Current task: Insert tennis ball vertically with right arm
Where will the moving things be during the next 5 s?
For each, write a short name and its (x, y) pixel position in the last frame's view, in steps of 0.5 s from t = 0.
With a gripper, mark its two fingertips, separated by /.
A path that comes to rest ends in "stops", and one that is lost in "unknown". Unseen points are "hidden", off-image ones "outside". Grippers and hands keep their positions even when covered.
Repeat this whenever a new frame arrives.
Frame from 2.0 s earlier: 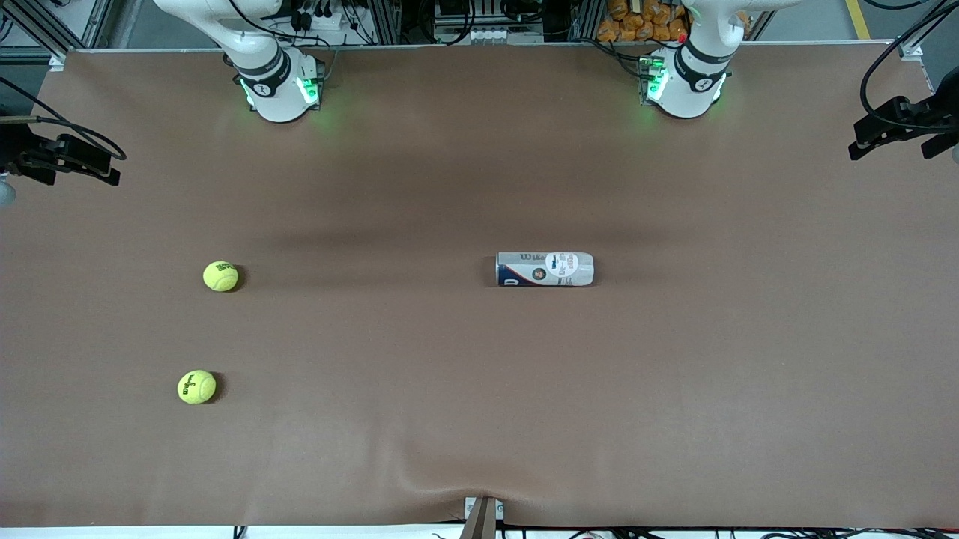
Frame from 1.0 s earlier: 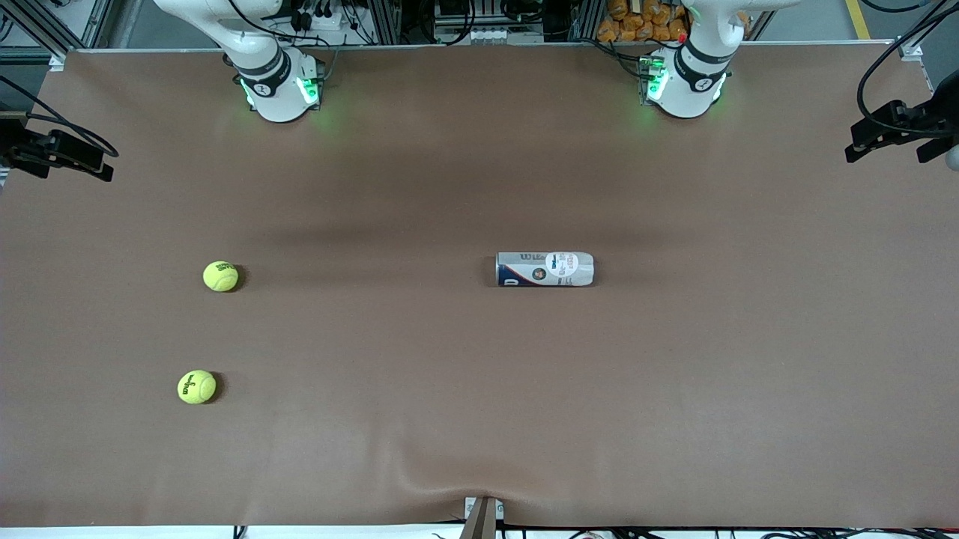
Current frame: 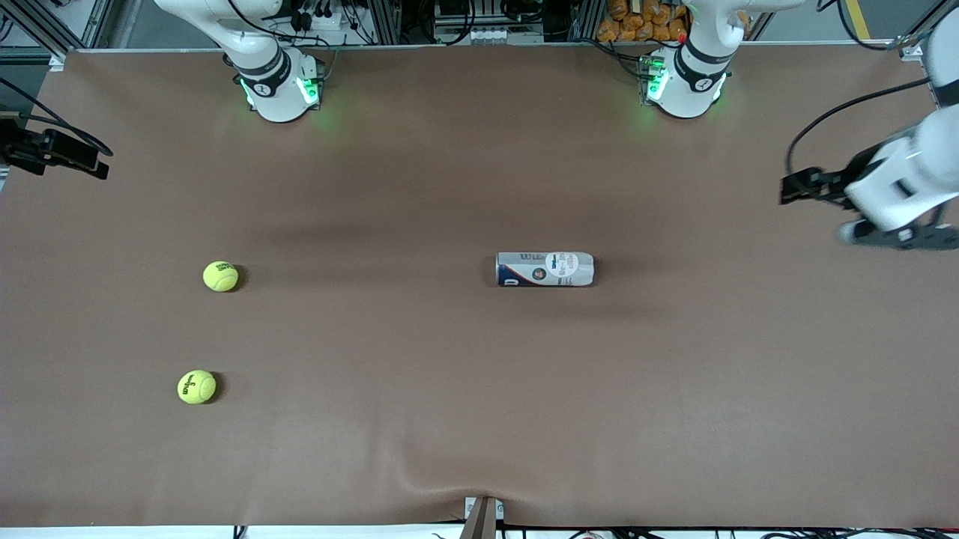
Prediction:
robot's left gripper: (782, 200)/(840, 204) (713, 216)/(766, 227) (659, 219)/(706, 236) (610, 223)/(648, 252) (579, 240)/(603, 278) (543, 242)/(557, 279) (554, 242)/(559, 280) (550, 246)/(553, 283) (544, 252)/(547, 288) (542, 260)/(544, 285) (546, 272)/(547, 298)
robot's right gripper: (47, 169)/(105, 173) (47, 169)/(105, 173) (47, 169)/(105, 173) (47, 169)/(105, 173) (48, 170)/(106, 173) (65, 199)/(120, 203) (70, 221)/(125, 221) (87, 259)/(140, 257) (107, 285)/(157, 284) (141, 311)/(186, 310) (178, 285)/(217, 284)

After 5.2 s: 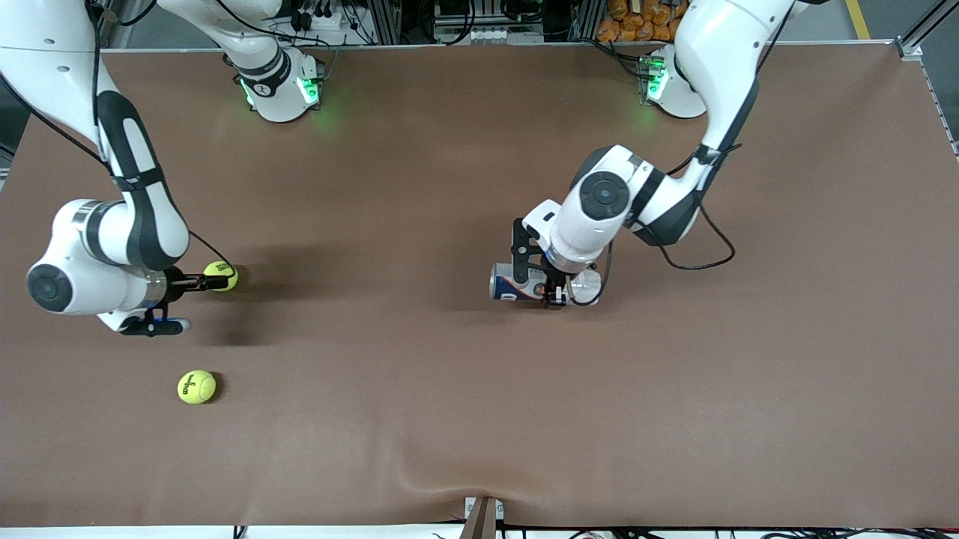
white and blue tennis ball can: (542, 283) (529, 296) (507, 299) (473, 289) (429, 266) (392, 250) (389, 249) (387, 247) stops
yellow tennis ball: (220, 277) (220, 277) (220, 277) (219, 278) (184, 277) (208, 278) (281, 254) (345, 231) (365, 230) (375, 231) (373, 236)
robot's left gripper: (543, 275)/(544, 302) (534, 287)/(534, 316) (514, 293)/(514, 322) (473, 284)/(474, 312) (427, 260)/(430, 285) (387, 245)/(390, 268) (379, 243)/(383, 266) stops
robot's right gripper: (186, 281)/(224, 281) (197, 279)/(234, 277) (203, 277)/(239, 275) (208, 278)/(233, 277) (171, 277)/(201, 274) (196, 278)/(229, 277) (279, 247)/(313, 251) (331, 225)/(363, 233) (347, 221)/(378, 229) (359, 217)/(389, 227) (352, 218)/(392, 231)

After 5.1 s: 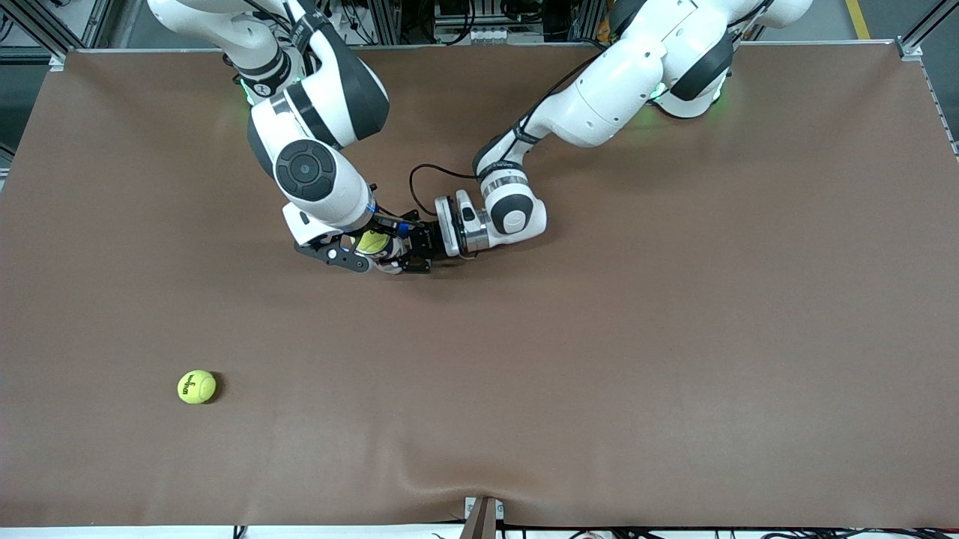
yellow tennis ball: (196, 386) (196, 386) (196, 386) (196, 386) (196, 386) (196, 386) (196, 386) (199, 386) (213, 349) (265, 276) (341, 240)
robot's right gripper: (350, 218)/(393, 231) (334, 224)/(378, 238) (267, 238)/(313, 249) (179, 279)/(227, 284) (165, 352)/(211, 344) (166, 387)/(211, 372) (171, 394)/(215, 379) (177, 396)/(207, 386) (183, 358)/(215, 349) (245, 269)/(280, 265) (332, 226)/(366, 229)

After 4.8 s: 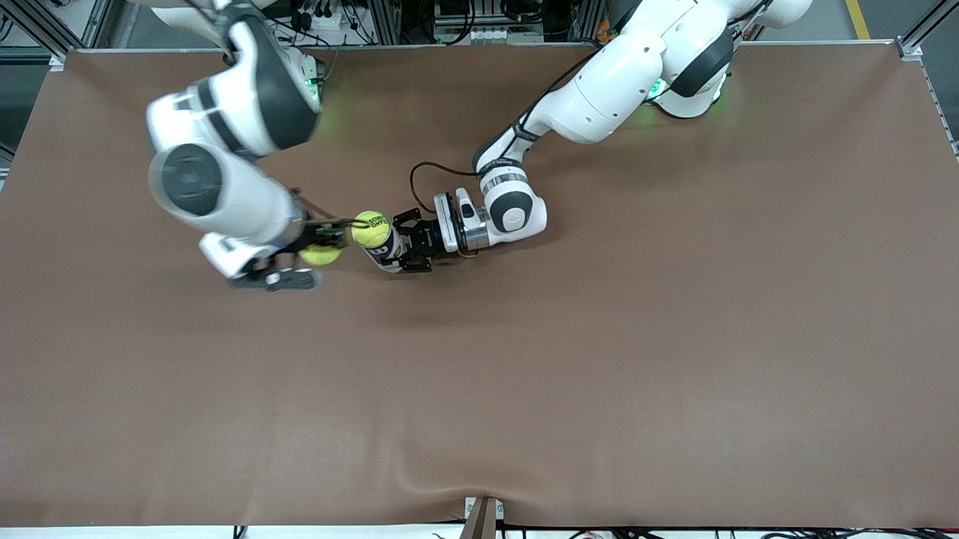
yellow tennis ball: (321, 247) (372, 229) (374, 230) (376, 230) (377, 229) (380, 228) (375, 241) stops
robot's left gripper: (375, 238)/(380, 263) (376, 237)/(381, 261) (377, 236)/(381, 261) (377, 236)/(381, 261) (377, 236)/(381, 261) (378, 230)/(384, 264) (380, 227)/(387, 264) (390, 216)/(397, 253) (409, 211)/(416, 248) (442, 219)/(446, 257) (498, 234)/(496, 273)
robot's right gripper: (305, 242)/(339, 242) (343, 218)/(376, 222) (351, 218)/(383, 223) (358, 218)/(389, 222) (354, 215)/(399, 222) (316, 224)/(363, 232) (269, 233)/(318, 238) (210, 245)/(258, 246) (160, 221)/(213, 216) (64, 183)/(123, 177) (69, 168)/(127, 167)

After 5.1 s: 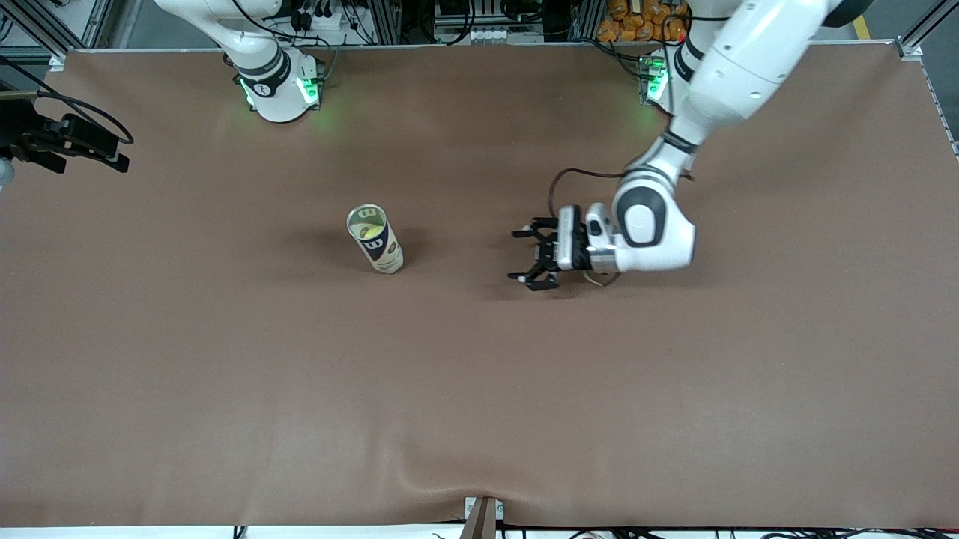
robot's left gripper: (510, 237)/(507, 275) (581, 237)/(571, 277) (657, 241)/(647, 283) (704, 242)/(701, 285) (745, 228)/(757, 269) (782, 178)/(815, 210) (791, 120)/(850, 138) (846, 141)/(913, 143) (826, 180)/(889, 179) stops
robot's right gripper: (68, 168)/(126, 166) (55, 166)/(116, 163) (47, 165)/(108, 164) (44, 173)/(105, 171) (54, 179)/(115, 177) (45, 183)/(104, 183) (47, 183)/(107, 183) (50, 184)/(109, 183) (51, 184)/(109, 184) (51, 192)/(109, 192) (54, 211)/(112, 211)

